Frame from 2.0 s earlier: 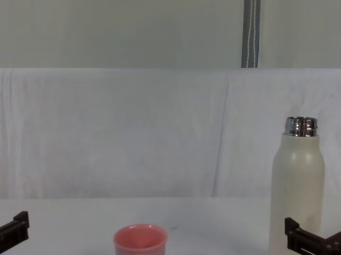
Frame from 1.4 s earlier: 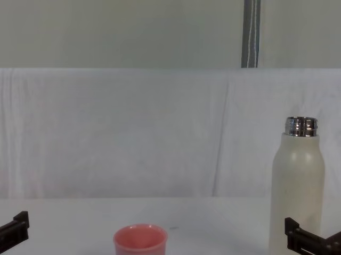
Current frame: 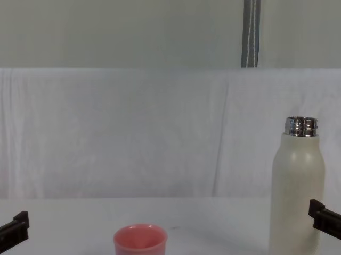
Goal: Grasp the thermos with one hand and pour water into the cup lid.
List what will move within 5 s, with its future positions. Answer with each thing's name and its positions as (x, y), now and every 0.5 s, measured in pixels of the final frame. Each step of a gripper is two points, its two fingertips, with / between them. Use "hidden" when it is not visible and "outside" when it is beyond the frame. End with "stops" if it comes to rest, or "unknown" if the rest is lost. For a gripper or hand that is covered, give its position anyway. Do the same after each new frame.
cream thermos bottle: (297, 203) (297, 203) (297, 203) (297, 203) (297, 203) (297, 203) (297, 203) (297, 203) (298, 202) (293, 199) (284, 187)
robot's right gripper: (311, 200)/outside (298, 199)/outside (290, 198)/(336, 195) (285, 198)/(330, 195) (282, 195)/(326, 191) (278, 192)/(320, 189) (274, 194)/(315, 191) (270, 193)/(310, 190) (270, 193)/(310, 190) (268, 194)/(307, 187) (256, 183)/(294, 170)

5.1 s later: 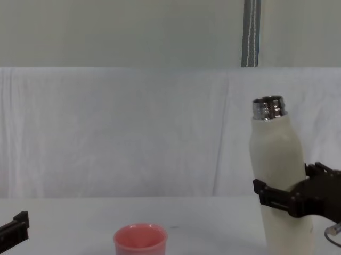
cream thermos bottle: (282, 184) (276, 172) (271, 159) (256, 169) (241, 180) (226, 190) (220, 190) (216, 190) (217, 188) stops
robot's right gripper: (254, 180)/(291, 164) (248, 165)/(282, 140) (243, 169)/(272, 134) (225, 178)/(250, 138) (213, 194)/(232, 149) (207, 209)/(221, 162) (202, 212)/(212, 165) (202, 212)/(209, 164) (203, 209)/(210, 162) (205, 209)/(210, 161) (207, 208)/(211, 161)

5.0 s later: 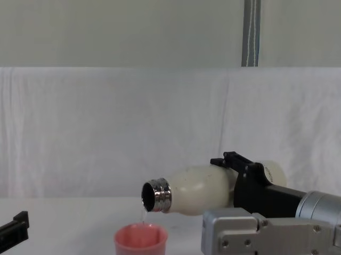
cream thermos bottle: (220, 186) (220, 187) (221, 187) (222, 188) (221, 186) (221, 185) (220, 184) (220, 182) (222, 180) (225, 176) (247, 148)
robot's right gripper: (207, 208)/(211, 161) (209, 208)/(213, 162) (209, 209)/(213, 163) (210, 209)/(213, 163) (209, 208)/(212, 161) (208, 206)/(211, 160) (208, 206)/(211, 159) (208, 204)/(211, 158) (209, 204)/(215, 158) (204, 194)/(222, 148) (218, 156)/(254, 125)

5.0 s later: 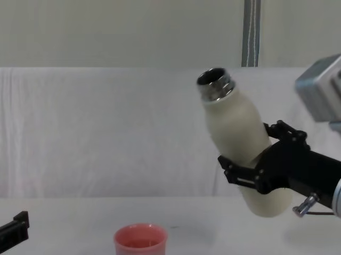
cream thermos bottle: (247, 148) (260, 141) (274, 149) (287, 156) (298, 164) (301, 178) (304, 191) (304, 198) (304, 200) (303, 203) (303, 203)
robot's right gripper: (218, 156)/(254, 125) (233, 144)/(271, 126) (249, 142)/(288, 134) (261, 148)/(299, 142) (272, 157)/(310, 152) (279, 175)/(316, 170) (280, 186)/(316, 181) (278, 192)/(315, 187) (278, 195)/(315, 189) stops

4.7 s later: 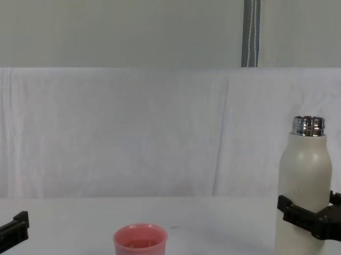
robot's right gripper: (278, 195)/(316, 189) (278, 193)/(316, 187) (281, 192)/(319, 187) (285, 193)/(324, 189) (293, 195)/(333, 192) (299, 201)/(339, 198) (304, 208)/outside (305, 215)/outside (304, 224)/outside (297, 230)/outside (298, 230)/outside

